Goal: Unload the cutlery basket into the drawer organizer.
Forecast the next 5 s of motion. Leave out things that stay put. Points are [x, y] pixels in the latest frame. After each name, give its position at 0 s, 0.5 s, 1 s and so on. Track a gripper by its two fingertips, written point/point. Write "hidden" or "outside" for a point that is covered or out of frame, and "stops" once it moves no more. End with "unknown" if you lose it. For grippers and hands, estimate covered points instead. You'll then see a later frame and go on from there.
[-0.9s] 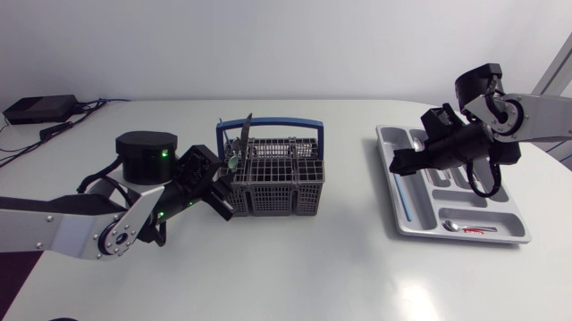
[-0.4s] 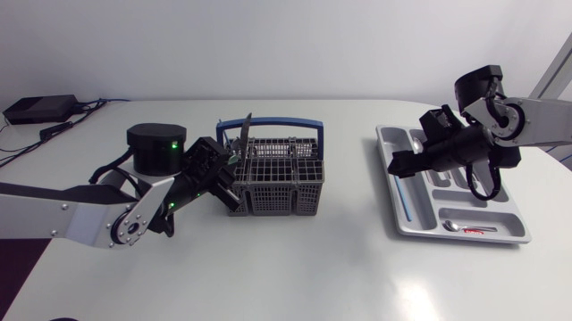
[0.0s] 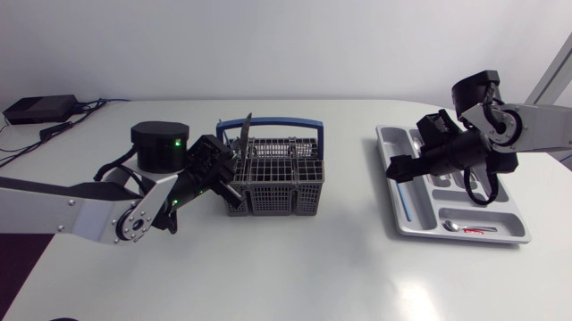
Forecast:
light green plastic spoon: [237, 180] [234, 170] [231, 158] [226, 145] [226, 135] [245, 138] [260, 141] [262, 140] [263, 140] [264, 140] [290, 148]
robot's left gripper: [234, 162]/[237, 165] [235, 157]/[236, 157] [225, 139]/[225, 139] [219, 130]/[219, 130] [212, 112]/[212, 112] [239, 115]/[239, 115] [247, 118]/[247, 118] [248, 116]/[248, 116] [248, 116]/[248, 116] [248, 117]/[249, 117] [198, 82]/[224, 86]
robot's right gripper: [385, 177]/[413, 172] [385, 177]/[413, 172] [380, 179]/[408, 172] [369, 174]/[397, 163] [313, 182]/[342, 149] [271, 168]/[295, 140] [258, 151]/[277, 134] [255, 149]/[270, 136] [255, 147]/[261, 142] [258, 145]/[260, 143] [294, 158]/[295, 157]

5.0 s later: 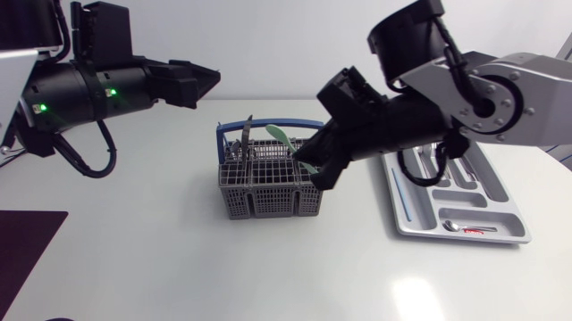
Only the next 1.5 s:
light green plastic spoon: [290, 148] [408, 175] [447, 193] [486, 212]
robot's left gripper: [198, 82]/[224, 86] [195, 103]/[222, 114] [204, 109]/[231, 123] [210, 114]/[237, 130]
robot's right gripper: [294, 158]/[295, 157] [405, 180]/[406, 180] [470, 208]/[470, 207] [485, 216]/[485, 215]

